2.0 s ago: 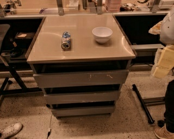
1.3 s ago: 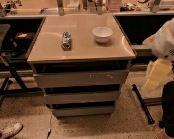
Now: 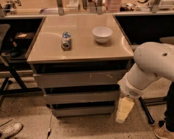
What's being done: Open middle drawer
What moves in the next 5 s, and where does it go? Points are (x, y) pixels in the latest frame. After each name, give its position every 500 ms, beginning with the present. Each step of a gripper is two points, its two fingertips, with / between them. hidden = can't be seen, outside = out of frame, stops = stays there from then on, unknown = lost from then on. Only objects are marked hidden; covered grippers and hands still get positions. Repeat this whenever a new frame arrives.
robot gripper: (119, 121)/(118, 83) (113, 122)/(113, 86) (106, 122)/(109, 90) (100, 121)/(104, 91) (98, 116)/(102, 90) (97, 114)/(101, 89) (96, 115)/(101, 90) (95, 112)/(100, 89) (95, 110)/(100, 89) (94, 110)/(99, 89) (94, 111)/(98, 90)

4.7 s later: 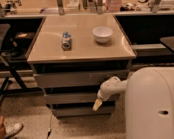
gray wooden drawer: (82, 95) (82, 95) (82, 97) (82, 99) (83, 102) (83, 105) (83, 107) (83, 108) stops
robot gripper: (94, 110)/(99, 89) (94, 111)/(98, 90) (95, 115)/(99, 94) (96, 121)/(101, 98) (98, 127)/(102, 103) (100, 135)/(105, 109) (101, 138)/(106, 113) (102, 138)/(106, 114) (101, 138)/(106, 114) (101, 138)/(105, 114) (103, 138)/(106, 116)

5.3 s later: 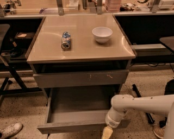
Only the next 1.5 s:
robot gripper: (104, 138)/(107, 118) (107, 138)/(109, 121) (108, 138)/(111, 119) (108, 138)/(112, 116)

